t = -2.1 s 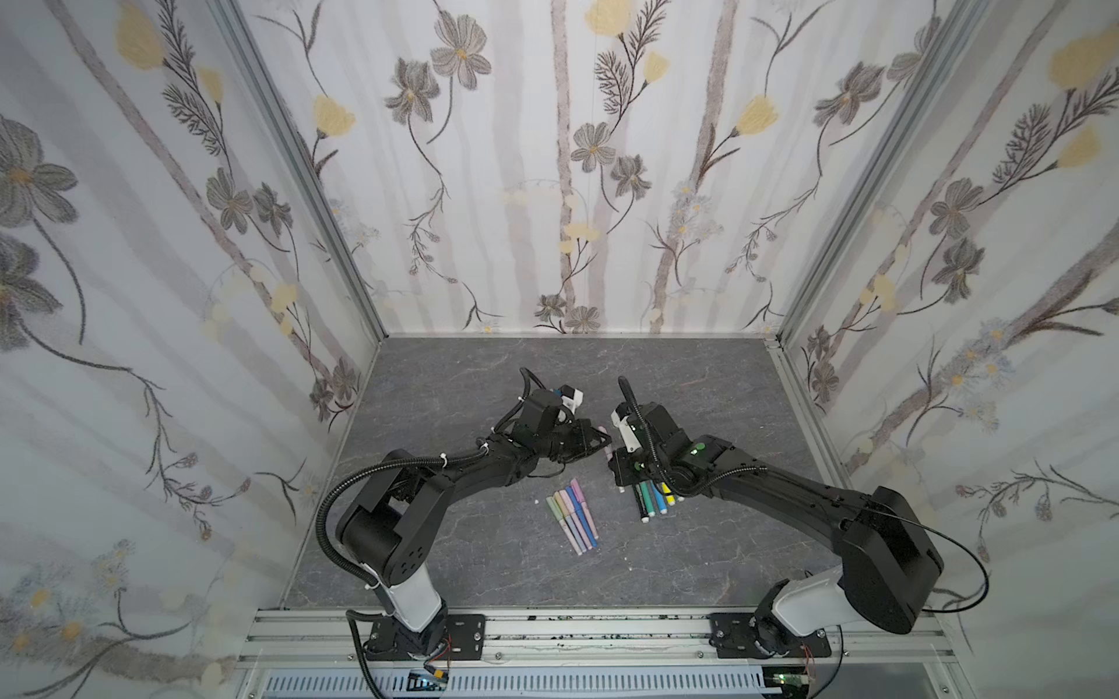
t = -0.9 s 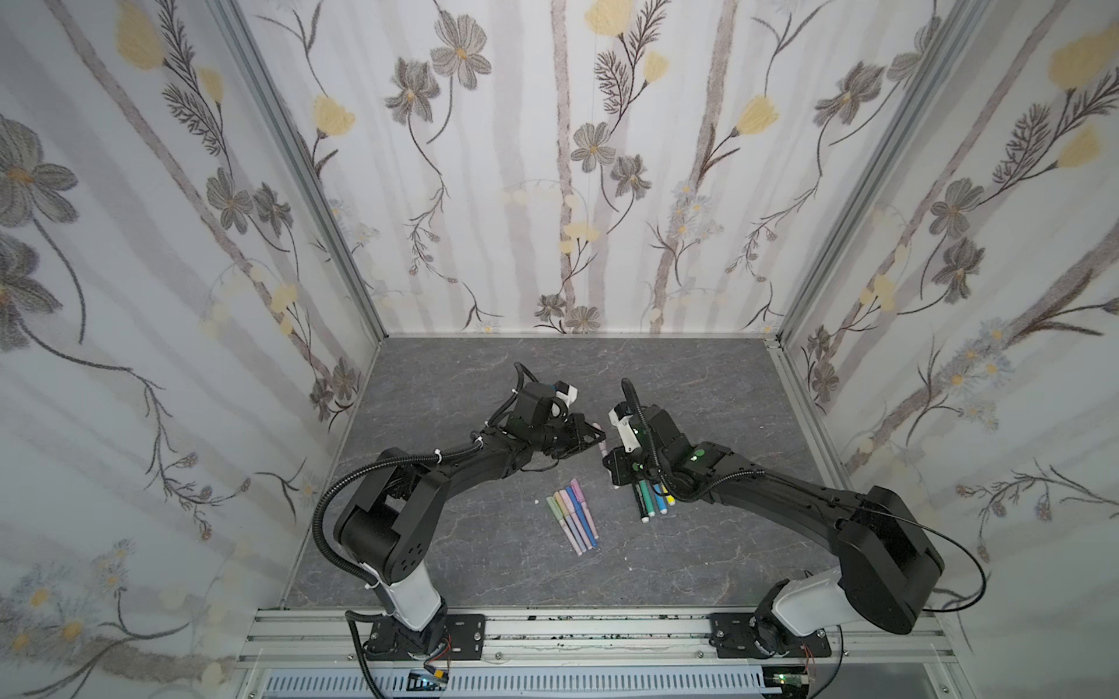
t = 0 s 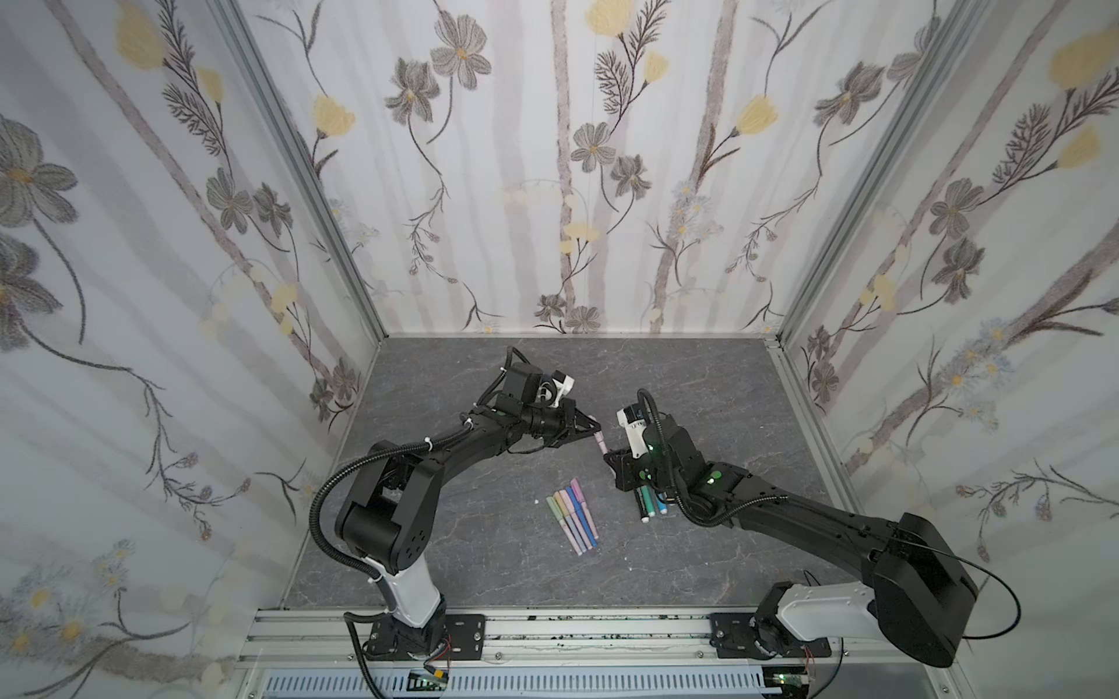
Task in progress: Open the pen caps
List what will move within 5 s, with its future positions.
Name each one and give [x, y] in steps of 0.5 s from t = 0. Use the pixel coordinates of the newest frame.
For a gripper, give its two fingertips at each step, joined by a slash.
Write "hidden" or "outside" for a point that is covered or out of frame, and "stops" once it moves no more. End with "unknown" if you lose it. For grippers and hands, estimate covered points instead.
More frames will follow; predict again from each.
light pink pen: [605, 451] [589, 419] [588, 428] [587, 436] [586, 442] [589, 442] [592, 444] [605, 475] [619, 501] stops
light pink pen cap: [596, 426] [575, 397] [575, 405] [575, 413] [576, 419] [579, 419] [583, 421] [578, 417] [558, 412] [526, 429] [515, 438]
left gripper: [601, 425]/[601, 430] [579, 393]/[579, 398] [579, 403]/[579, 407] [580, 412]/[580, 416] [581, 419]/[581, 423] [584, 418]/[584, 423] [586, 419]/[586, 425] [580, 412]/[580, 418] [559, 405]/[558, 411] [528, 422]/[526, 427] [517, 431]/[515, 436]
right gripper: [603, 460]/[612, 456] [621, 496]/[629, 493] [607, 482]/[616, 478] [593, 468]/[603, 463] [583, 456]/[593, 451] [585, 454]/[595, 450] [589, 455]/[597, 451] [600, 484]/[607, 480] [613, 509]/[620, 505] [620, 513]/[627, 511] [623, 515]/[631, 513]

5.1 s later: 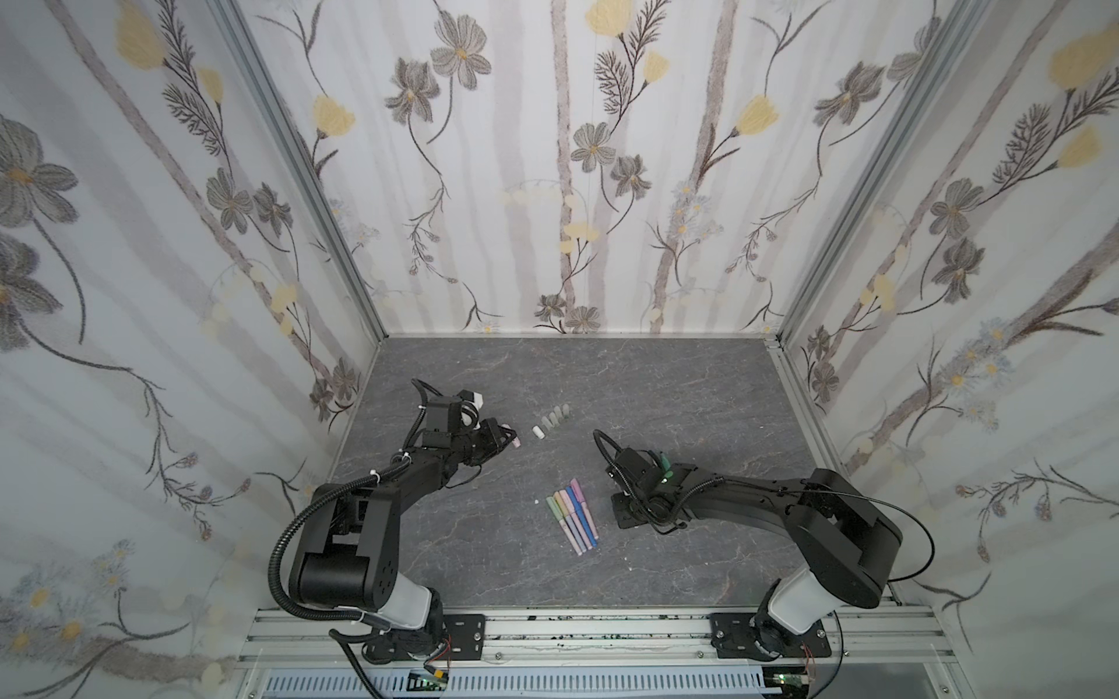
right gripper: [624, 516]/[631, 514] [624, 513]/[634, 510] [622, 504]/[633, 501] [619, 492]/[630, 488] [618, 486]/[629, 482] [620, 490]/[631, 487] [619, 492]/[630, 489] [606, 504]/[617, 500] [592, 517]/[602, 513] [587, 520]/[597, 517] [586, 523]/[595, 520]

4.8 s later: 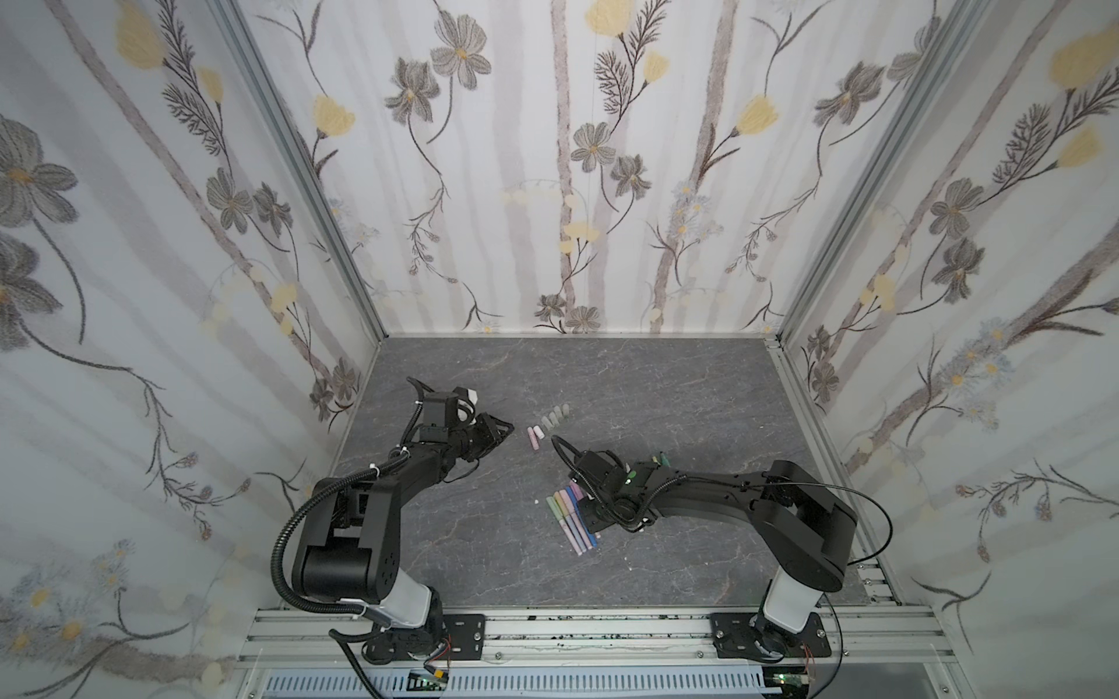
dark pink pen: [586, 510] [586, 510] [599, 483] [606, 462] stops
dark pink pen cap: [577, 489] [577, 489] [588, 462] [594, 440] [593, 432] [594, 433] [594, 433] [594, 433] [594, 433] [592, 432] [584, 426]
left gripper: [512, 426]/[510, 432] [512, 432]/[512, 437] [544, 437]/[543, 442] [574, 441]/[572, 446] [596, 439]/[594, 445] [603, 435]/[602, 440] [603, 435]/[603, 440] [603, 436]/[603, 440] [603, 435]/[603, 440] [601, 434]/[601, 439] [592, 427]/[592, 432]
right gripper: [586, 523]/[596, 519] [587, 523]/[594, 521] [602, 496]/[609, 493] [609, 476]/[616, 472] [606, 468]/[613, 465] stops

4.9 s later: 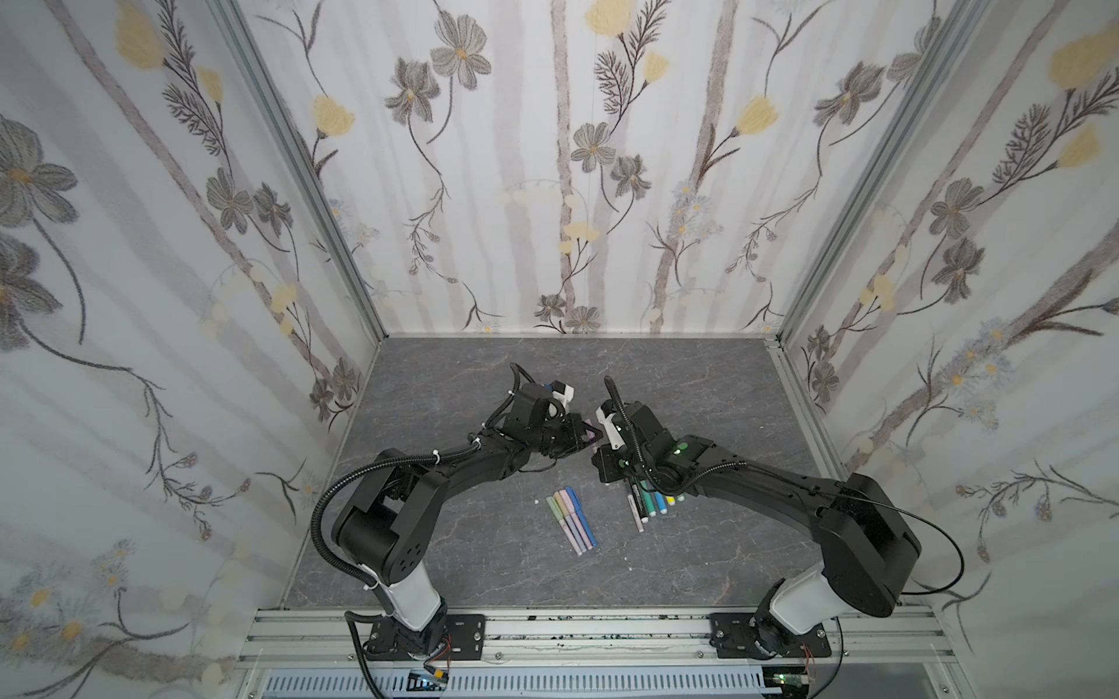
dark pink pen: [600, 453] [601, 486] [612, 499] [620, 507] stops
dark pink pen cap: [589, 430] [561, 411] [526, 431] [506, 445] [508, 447] [511, 448] [518, 451] [525, 450] [532, 449] stops
left gripper: [598, 432]/[598, 437] [570, 409]/[568, 414] [535, 430]/[533, 435] [515, 444]/[513, 449] [516, 446]/[515, 451] [520, 447]/[518, 452] [525, 449]/[523, 454] [530, 446]/[528, 452] [532, 442]/[530, 449] [529, 436]/[528, 441] [523, 428]/[521, 434]
right gripper: [600, 465]/[607, 461] [601, 498]/[608, 495] [611, 510]/[618, 508] [618, 519]/[625, 517] [618, 519]/[627, 517] [617, 513]/[627, 509] [615, 502]/[626, 498] [613, 503]/[623, 500] [610, 503]/[621, 500] [603, 511]/[613, 507] [590, 523]/[600, 519]

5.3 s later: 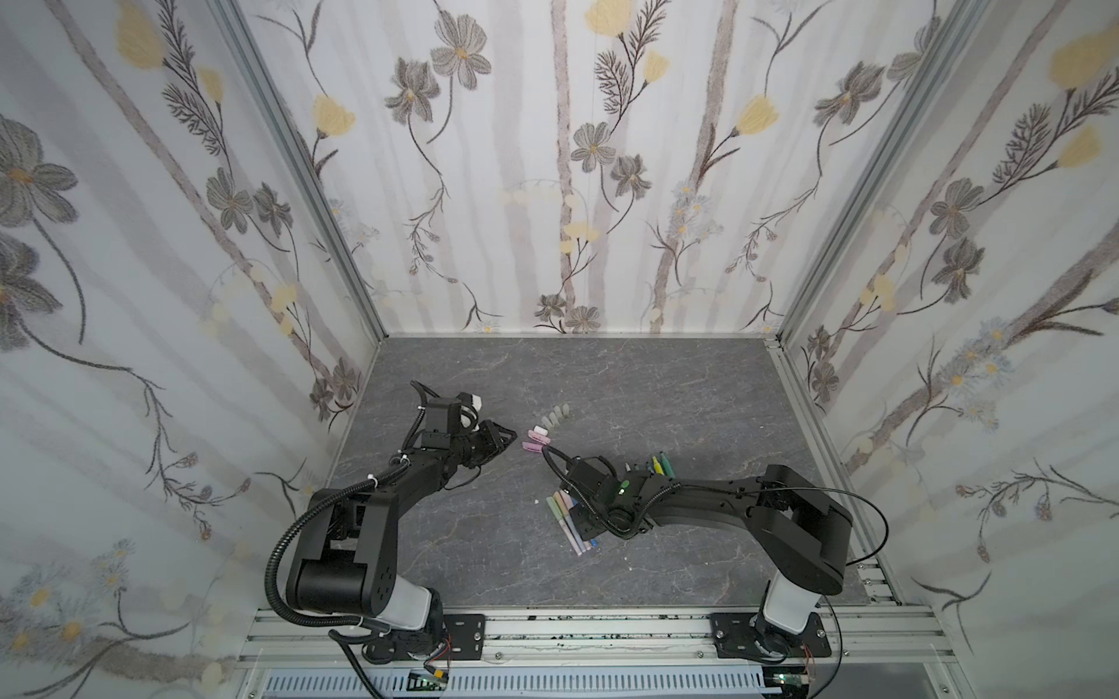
blue pen: [582, 517] [586, 516] [599, 501] [610, 463] [607, 460] [605, 460] [605, 460] [605, 460] [605, 460] [607, 474] [608, 495]
blue pen cap: [573, 498] hidden [590, 483] [603, 440] [596, 437] [596, 437] [596, 437] [596, 437] [594, 435] [579, 419] [549, 412]
left gripper: [518, 432]/[516, 437] [517, 430]/[515, 435] [530, 427]/[529, 432] [577, 439]/[575, 444] [596, 440]/[594, 446] [601, 437]/[601, 442] [603, 437]/[603, 442] [603, 437]/[603, 440] [603, 435]/[603, 439] [587, 418]/[586, 423] [558, 409]/[556, 414]
right gripper: [582, 531]/[593, 528] [587, 529]/[594, 528] [600, 514]/[607, 512] [610, 472]/[617, 468] [607, 470]/[614, 467] [605, 470]/[612, 467] [605, 470]/[612, 467] [603, 470]/[610, 467] [603, 472]/[610, 468] [605, 486]/[612, 482] [605, 505]/[612, 502]

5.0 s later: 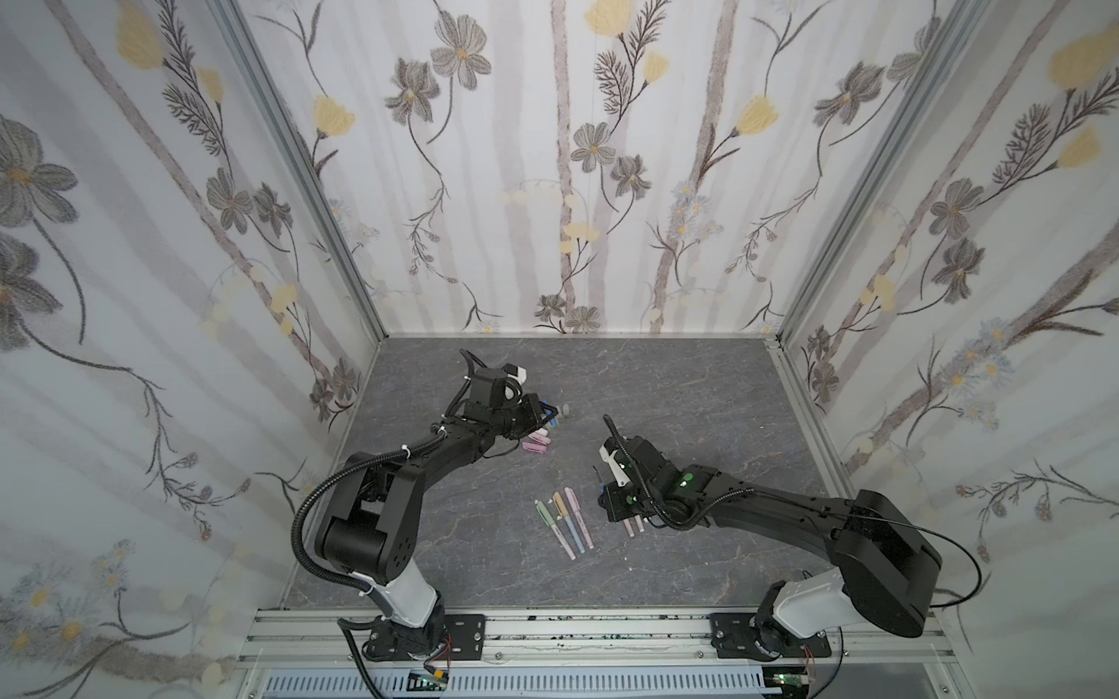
blue pen cap: [549, 412] [516, 444] [513, 469] [518, 474] [524, 472] [528, 469] [528, 461] stops
left gripper: [558, 409]/[556, 414] [525, 440]/[524, 445] [521, 461]/[519, 467] [525, 465]/[521, 470] [531, 463]/[527, 468] [535, 461]/[531, 466] [533, 454]/[530, 460] [533, 449]/[530, 456] [533, 442]/[530, 449] [523, 428]/[521, 433] [509, 419]/[507, 425]
right gripper: [605, 505]/[612, 502] [606, 517]/[613, 516] [609, 524]/[616, 523] [610, 524]/[619, 521] [612, 519]/[623, 516] [616, 512]/[626, 509] [617, 509]/[628, 505] [617, 510]/[628, 507] [615, 514]/[626, 510] [605, 514]/[615, 510] [584, 526]/[594, 523]

